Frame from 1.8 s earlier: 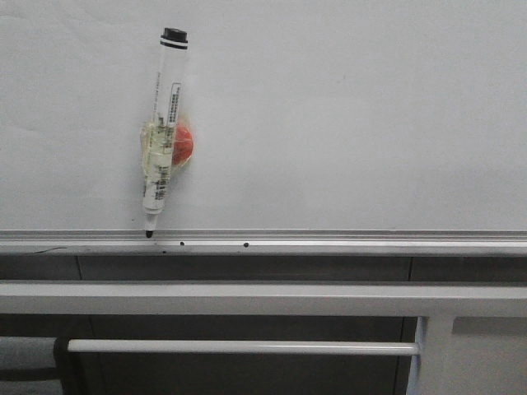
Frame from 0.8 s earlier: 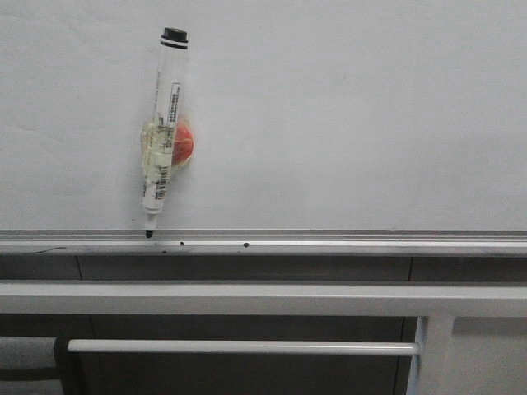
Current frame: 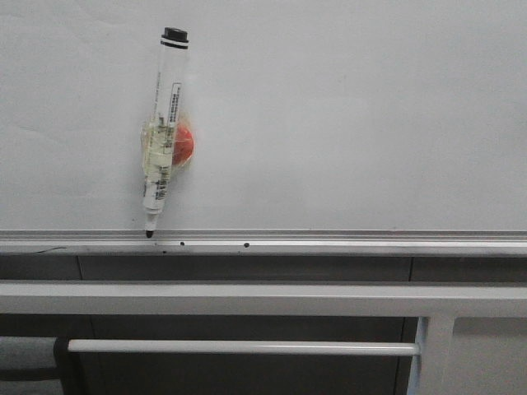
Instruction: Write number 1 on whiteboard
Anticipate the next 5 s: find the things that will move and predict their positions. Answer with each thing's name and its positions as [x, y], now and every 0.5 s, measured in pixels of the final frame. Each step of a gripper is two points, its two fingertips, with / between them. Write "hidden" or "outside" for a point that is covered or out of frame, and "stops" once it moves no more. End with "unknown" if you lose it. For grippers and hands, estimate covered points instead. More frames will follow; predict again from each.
white marker with taped red magnet: [164, 132] [164, 132] [164, 132] [164, 132] [164, 132] [164, 132] [165, 132] [172, 132] [247, 141] [353, 168] [373, 195]
robot's left gripper: outside outside outside outside [50, 199]/[90, 207] [112, 263]/[158, 282] [150, 195]/[195, 207] [171, 201]/[181, 204] [235, 221]/[245, 230] [307, 237]/[314, 250] [294, 263]/[299, 279]

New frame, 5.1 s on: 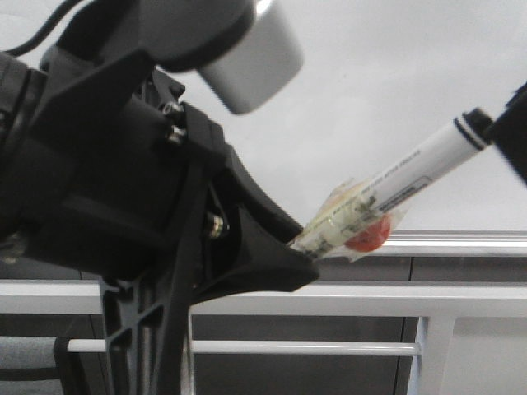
white marker with taped red magnet: [372, 201] [377, 197] [385, 176] [385, 175] [430, 139] [475, 102] [509, 68] [504, 44] [499, 37] [491, 52] [492, 25]
robot's left gripper: [299, 252]/[304, 268] [300, 249]/[305, 265] [309, 232]/[314, 248] [310, 228]/[316, 248] [299, 152]/[319, 209] [165, 14]/[165, 14] [24, 2]/[24, 2] outside outside stops
robot's right gripper: outside [441, 73]/[467, 66] [438, 85]/[464, 76] [449, 83]/[456, 81] [470, 10]/[476, 9] outside stops

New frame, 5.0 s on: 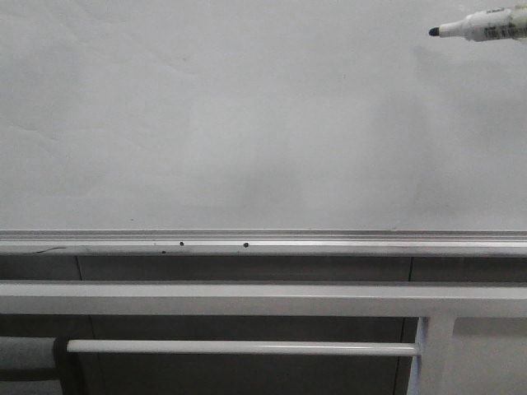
white marker with taped red magnet: [492, 25] [493, 39] [487, 139] [485, 200] [478, 219] [454, 179] [401, 143] [376, 123] [380, 110] [313, 87] [228, 63]
robot's left gripper: outside outside outside outside [103, 225]/[103, 225] [218, 186]/[246, 265] [278, 158]/[319, 224] [300, 134]/[347, 192] [315, 154]/[327, 170] [307, 154]/[318, 166] [234, 140]/[247, 145]
robot's right gripper: outside outside outside outside outside outside [492, 28]/[500, 35] [472, 7]/[481, 17] outside/[475, 8] outside outside

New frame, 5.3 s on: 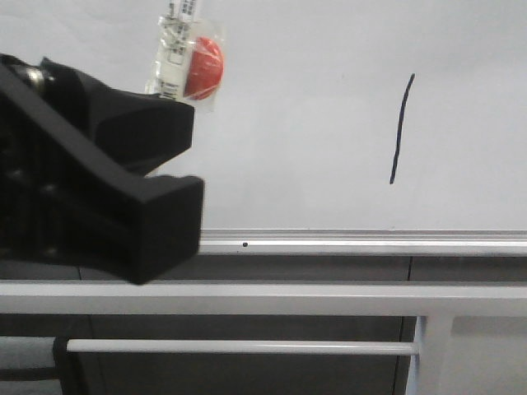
white marker with taped red magnet: [177, 48] [184, 92] [192, 136] [186, 116] [184, 111] stops
robot's left gripper: [162, 120]/[178, 123] [174, 220]/[189, 220] [191, 203]/[205, 202] [191, 163]/[204, 161] [192, 173]/[205, 172] [179, 175]/[208, 172] [170, 188]/[219, 184] [139, 202]/[162, 201] [26, 16]/[27, 16] outside outside

